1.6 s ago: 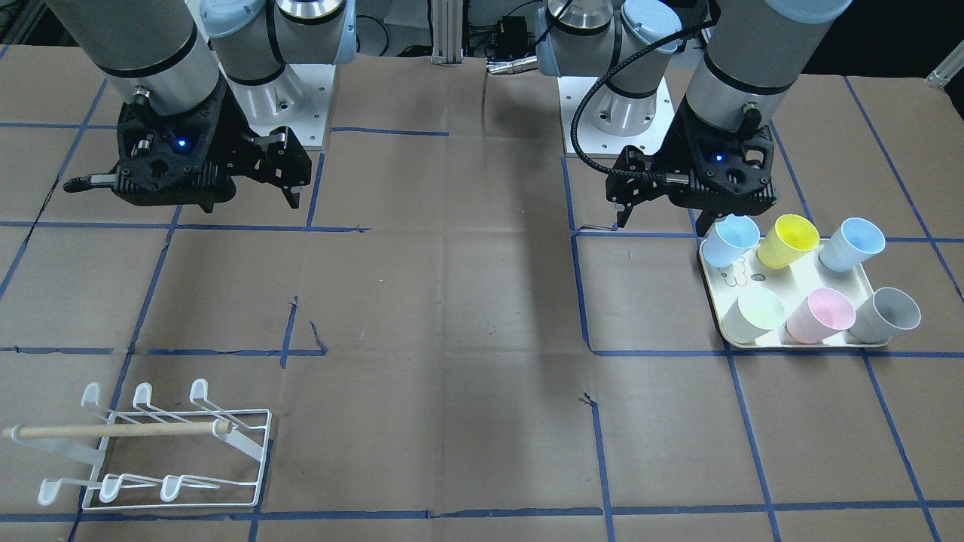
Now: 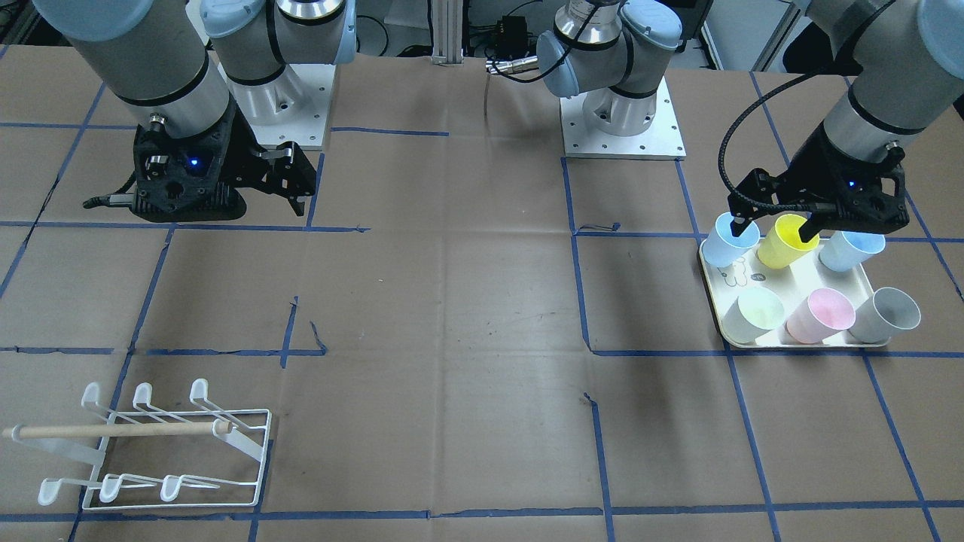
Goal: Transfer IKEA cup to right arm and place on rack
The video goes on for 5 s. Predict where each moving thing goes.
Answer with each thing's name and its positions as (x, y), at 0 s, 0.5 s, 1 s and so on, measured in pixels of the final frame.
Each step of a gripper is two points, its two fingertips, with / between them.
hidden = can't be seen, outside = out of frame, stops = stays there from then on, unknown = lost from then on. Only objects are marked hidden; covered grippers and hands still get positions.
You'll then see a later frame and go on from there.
pale white-green cup: (752, 315) (752, 315) (752, 315) (752, 315) (752, 315) (752, 315) (762, 307) (778, 294) (795, 282) (761, 289) (680, 314)
robot's left gripper: (796, 237)/(733, 232) (793, 254)/(735, 251) (765, 279)/(713, 277) (763, 300)/(714, 300) (767, 302)/(717, 303) (765, 308)/(716, 308) (760, 312)/(724, 312) (745, 318)/(743, 318) (779, 283)/(778, 283) (774, 267)/(772, 267) (683, 289)/(682, 288)
robot's right gripper: (299, 209)/(225, 213) (300, 210)/(227, 214) (300, 210)/(227, 214) (300, 210)/(227, 214) (300, 212)/(226, 215) (300, 211)/(225, 215) (299, 212)/(225, 216) (300, 212)/(226, 216) (300, 212)/(226, 216) (304, 218)/(231, 218) (335, 244)/(268, 239)

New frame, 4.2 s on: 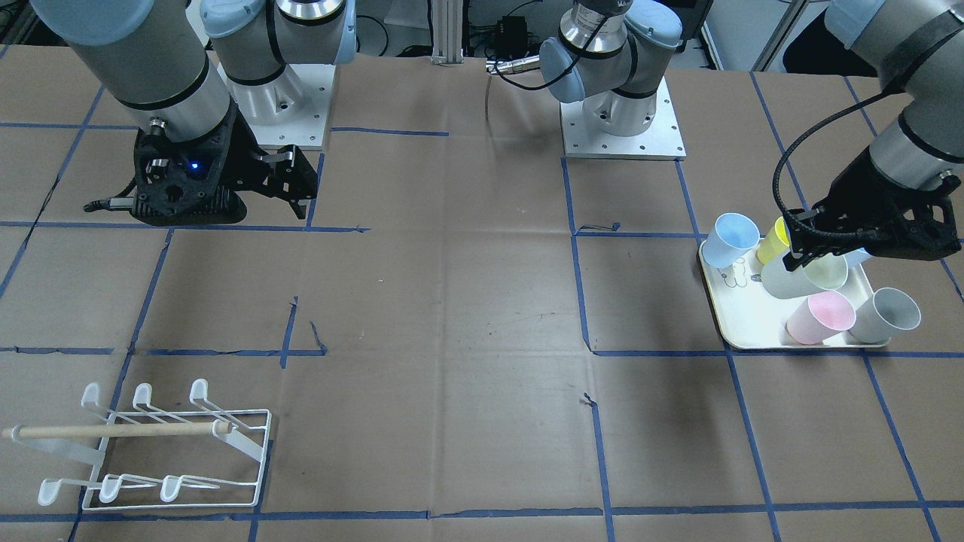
pale white-green cup: (803, 275) (722, 301) (642, 325) (566, 314) (521, 303) (481, 291) (455, 282) stops
robot's left gripper: (788, 266)/(787, 266) (733, 279)/(731, 278) (635, 295)/(633, 293) (557, 282)/(556, 281) (495, 279)/(494, 277) (468, 268)/(467, 266) (457, 248)/(456, 247) stops
robot's right gripper: (301, 212)/(227, 215) (321, 233)/(250, 230) (350, 242)/(288, 241) (385, 231)/(346, 235) (383, 213)/(372, 226) (377, 223)/(379, 235) (380, 261)/(383, 261) (389, 266)/(397, 260) (411, 266)/(418, 260) (428, 286)/(432, 278) (436, 303)/(440, 292)

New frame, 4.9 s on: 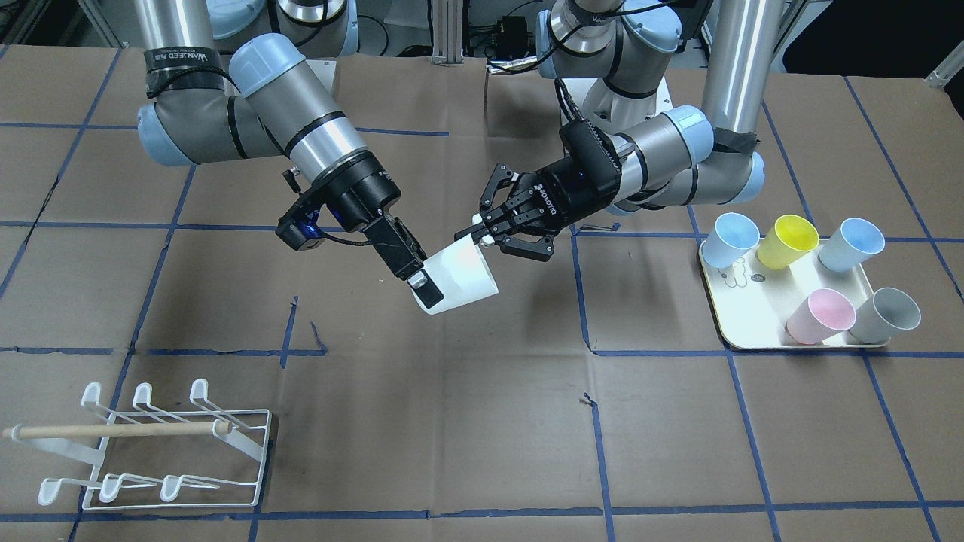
pale white-green cup: (455, 279) (457, 277) (459, 276) (454, 278) (449, 280) (429, 292) (351, 346) (273, 400) (200, 450) (183, 464) (166, 479)
robot's left gripper: (456, 244)/(455, 243) (456, 243)/(455, 242) (457, 245)/(456, 242) (467, 256)/(454, 232) (508, 275)/(472, 214) (569, 287)/(528, 223) (633, 358)/(578, 295) (677, 402)/(608, 374) (693, 306)/(624, 303) (704, 200)/(635, 201) (732, 187)/(666, 183)
robot's right gripper: (436, 302)/(439, 291) (440, 307)/(443, 297) (445, 306)/(447, 298) (445, 306)/(447, 298) (444, 307)/(445, 300) (414, 325)/(412, 321) (338, 356)/(316, 366) (266, 396)/(220, 406) (219, 467)/(152, 481) (155, 521)/(80, 534) (165, 520)/(97, 531)

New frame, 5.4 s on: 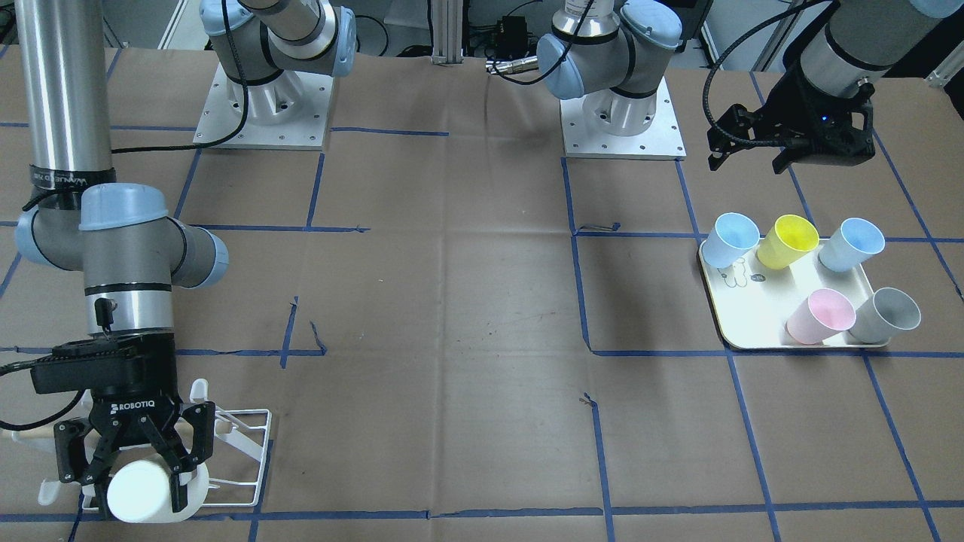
pale white-green cup: (154, 489) (172, 489) (190, 488) stops
light blue cup: (731, 239) (731, 239) (731, 239) (731, 239) (731, 239) (739, 241) (757, 244) (775, 247) (790, 280) (805, 315) (760, 349)
robot's left gripper: (769, 170)/(711, 168) (781, 163)/(727, 164) (765, 199)/(715, 201) (743, 225)/(697, 227) (738, 233)/(692, 234) (733, 236)/(701, 237) (720, 237)/(718, 237) (753, 235)/(751, 235) (798, 228)/(797, 228) (788, 291)/(787, 291) (744, 320)/(743, 319)
robot's right gripper: (175, 511)/(111, 521) (193, 495)/(111, 507) (193, 493)/(104, 507) (191, 484)/(98, 500) (235, 458)/(145, 477) (282, 442)/(214, 455) (291, 437)/(239, 445) (291, 430)/(252, 434) (292, 428)/(256, 432) (301, 422)/(283, 422) (344, 394)/(339, 398)

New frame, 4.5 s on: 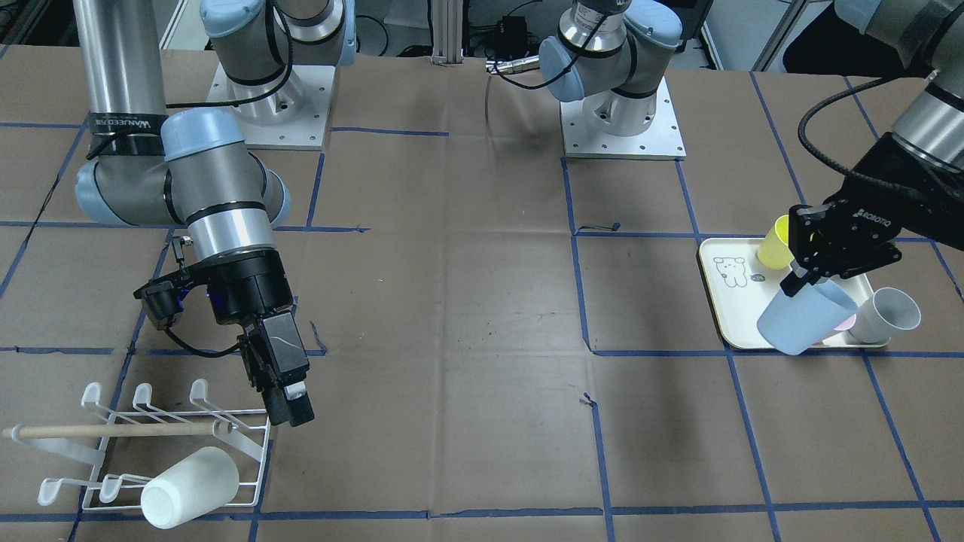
light blue cup: (806, 316) (758, 351) (688, 337) (616, 316) (543, 296) (524, 298) (523, 308) (522, 317) (528, 319) stops
robot's left gripper: (787, 294)/(786, 293) (741, 321)/(739, 320) (643, 295)/(641, 294) (575, 272)/(574, 271) (525, 262)/(524, 261) (505, 275)/(505, 274) (492, 285)/(492, 283) (521, 292)/(520, 290) stops
robot's right gripper: (303, 421)/(286, 421) (345, 393)/(341, 398) (343, 381)/(350, 390) (350, 378)/(362, 387) (366, 384)/(382, 386) (412, 384)/(420, 383) (450, 370)/(451, 370) (450, 369)/(450, 367) (452, 363)/(452, 361) (468, 355)/(465, 354) (491, 343)/(486, 345)

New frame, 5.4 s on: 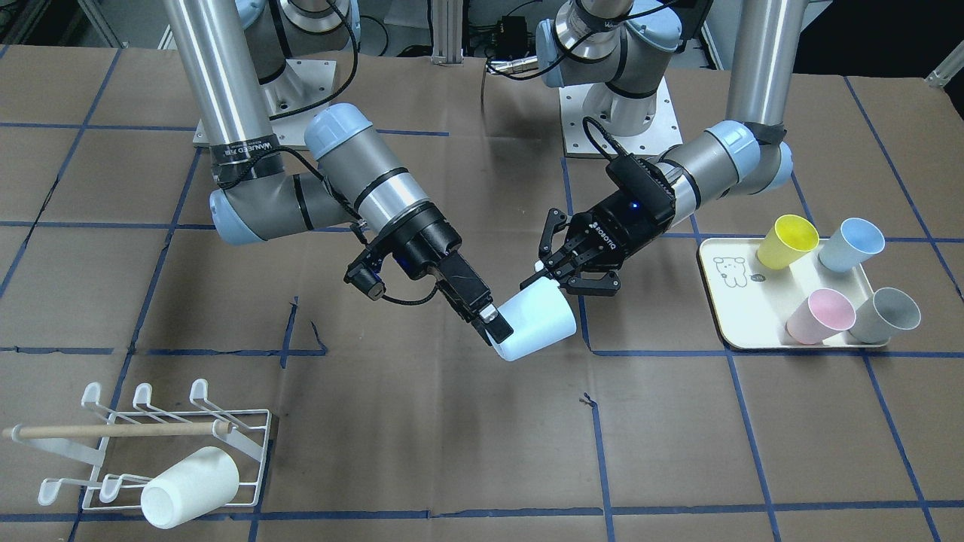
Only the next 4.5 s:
light blue cup: (532, 321) (532, 321) (532, 321) (532, 321) (532, 321) (532, 321) (532, 321) (532, 321) (503, 336) (473, 353)
robot's left gripper: (523, 293)/(522, 292) (523, 293)/(522, 291) (523, 293)/(522, 292) (523, 293)/(522, 291) (523, 293)/(522, 291) (523, 293)/(522, 292) (533, 305)/(515, 280) (577, 315)/(531, 260) (666, 327)/(609, 272) (746, 385)/(679, 339)
robot's right gripper: (505, 337)/(497, 339) (521, 331)/(511, 336) (525, 331)/(514, 335) (525, 332)/(514, 335) (527, 335)/(518, 338) (529, 338)/(520, 340) (528, 339)/(519, 341) (528, 338)/(519, 340) (525, 340)/(517, 342) (466, 371)/(463, 373)

